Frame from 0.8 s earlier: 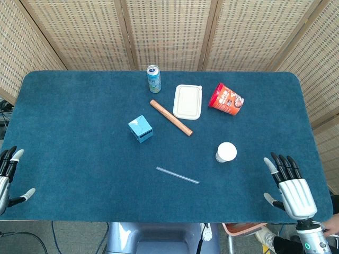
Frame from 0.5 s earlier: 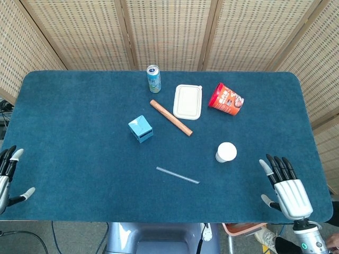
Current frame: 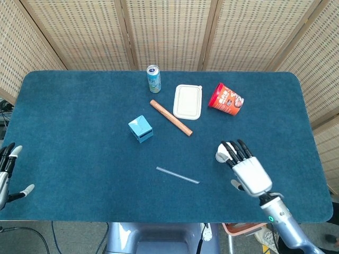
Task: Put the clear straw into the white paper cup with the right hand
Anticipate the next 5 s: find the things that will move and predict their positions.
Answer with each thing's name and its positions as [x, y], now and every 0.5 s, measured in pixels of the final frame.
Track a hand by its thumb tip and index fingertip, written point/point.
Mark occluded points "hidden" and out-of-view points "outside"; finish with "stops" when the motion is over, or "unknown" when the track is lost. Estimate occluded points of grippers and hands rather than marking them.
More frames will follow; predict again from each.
clear straw: [178, 175] [178, 175] [178, 175] [178, 175] [177, 176] [176, 182] [176, 182] [169, 174] [183, 144] [212, 131] [214, 137]
right robot hand: [232, 181]/[220, 146] [189, 175]/[181, 156] [162, 175]/[159, 162] [165, 174]/[163, 164] [164, 178]/[162, 169] [161, 184]/[159, 176] [161, 185]/[161, 180] [154, 178]/[154, 173] [173, 139]/[174, 135] [205, 124]/[207, 120] [208, 129]/[209, 125]

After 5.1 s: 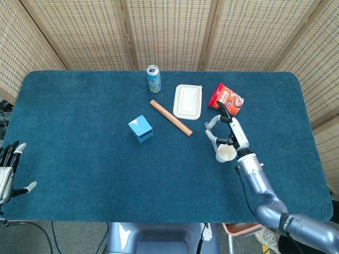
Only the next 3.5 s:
clear straw: [212, 139] [216, 137] [217, 140] [219, 143] stops
right robot hand: [207, 131]/[208, 127] [209, 130]/[211, 127] [210, 133]/[212, 130] [211, 138]/[213, 134] [211, 141]/[213, 137] [217, 150]/[222, 122] [240, 170]/[244, 133] [261, 187]/[262, 151]

